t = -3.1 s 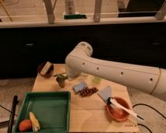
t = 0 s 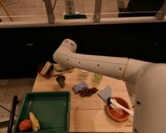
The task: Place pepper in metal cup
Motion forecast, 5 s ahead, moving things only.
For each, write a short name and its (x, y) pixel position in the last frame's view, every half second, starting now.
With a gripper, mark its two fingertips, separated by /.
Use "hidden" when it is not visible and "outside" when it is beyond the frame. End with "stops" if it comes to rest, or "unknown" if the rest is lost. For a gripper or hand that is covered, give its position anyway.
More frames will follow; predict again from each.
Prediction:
small green pepper: (59, 70) (59, 71) (60, 72) (58, 74) (54, 77) (54, 78) (54, 78) (53, 79) (58, 77) (64, 75) (69, 73)
robot gripper: (57, 71)/(59, 68) (58, 72)/(59, 69) (59, 72)/(60, 70) (59, 75)/(57, 72) (57, 78)/(54, 75) (56, 79)/(53, 76) (56, 79)/(53, 77) (55, 79)/(52, 77) (59, 79)/(57, 76) (63, 77)/(63, 74) (66, 77)/(68, 72)

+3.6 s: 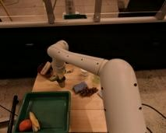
small green pepper: (53, 79) (59, 77) (65, 74) (69, 73) (69, 74) stops
robot gripper: (55, 79)/(52, 77) (60, 78)/(58, 75) (64, 77)/(65, 74) (67, 77)/(68, 73) (67, 77)/(69, 73) stops

